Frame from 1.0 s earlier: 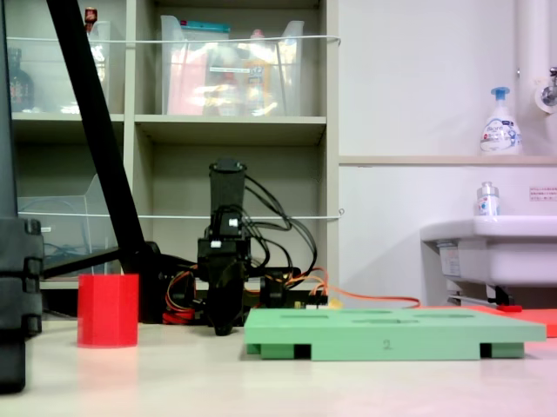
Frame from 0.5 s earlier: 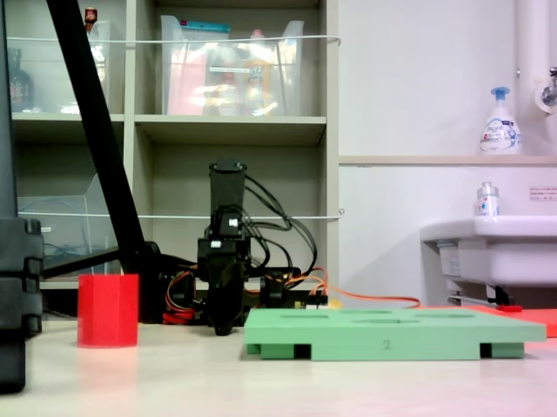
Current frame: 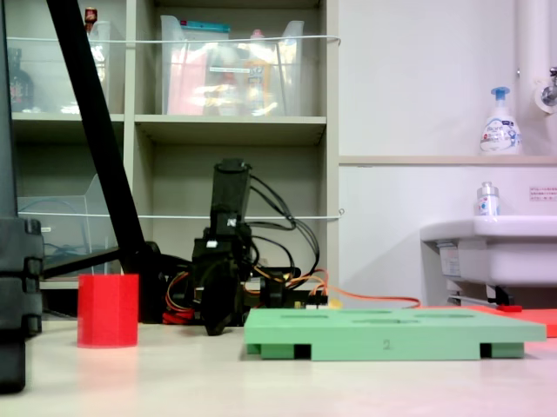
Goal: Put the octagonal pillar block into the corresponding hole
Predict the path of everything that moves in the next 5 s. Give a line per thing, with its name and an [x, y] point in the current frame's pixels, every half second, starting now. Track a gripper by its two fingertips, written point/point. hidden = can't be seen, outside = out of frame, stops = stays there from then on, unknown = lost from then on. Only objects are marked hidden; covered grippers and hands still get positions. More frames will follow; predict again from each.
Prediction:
red octagonal pillar block: [108, 310] [108, 310] [108, 310] [108, 310] [109, 310] [109, 310] [109, 310] [109, 310] [110, 302] [108, 285] [234, 240]
black robot gripper: [211, 332]/[215, 334] [146, 277]/[198, 296] [111, 252]/[169, 268] [78, 233]/[146, 250] [56, 236]/[145, 271] [55, 231]/[153, 277] [60, 263]/[147, 295] [70, 292]/[143, 302] [74, 284]/[146, 291] [80, 265]/[150, 275] [207, 229]/[272, 233]

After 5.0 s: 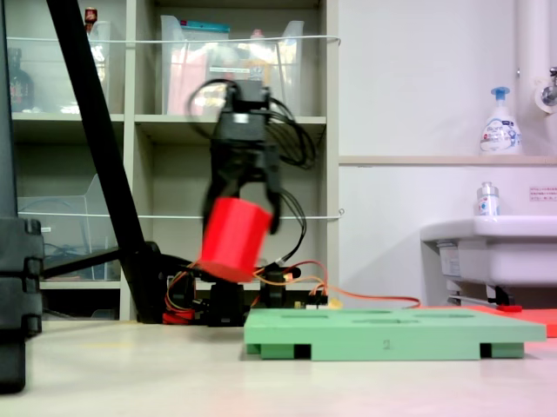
red octagonal pillar block: [234, 240] [337, 260] [383, 266] [422, 277] [438, 282] [443, 290] [446, 302] [446, 308] stops
black robot gripper: [207, 229]/[272, 233] [308, 247]/[372, 249] [351, 255]/[416, 252] [388, 267]/[454, 257] [402, 274]/[470, 257] [408, 283]/[476, 267] [399, 285]/[481, 281] [345, 260]/[439, 266] [260, 213]/[330, 210] [195, 189]/[242, 179] [210, 254]/[236, 250]

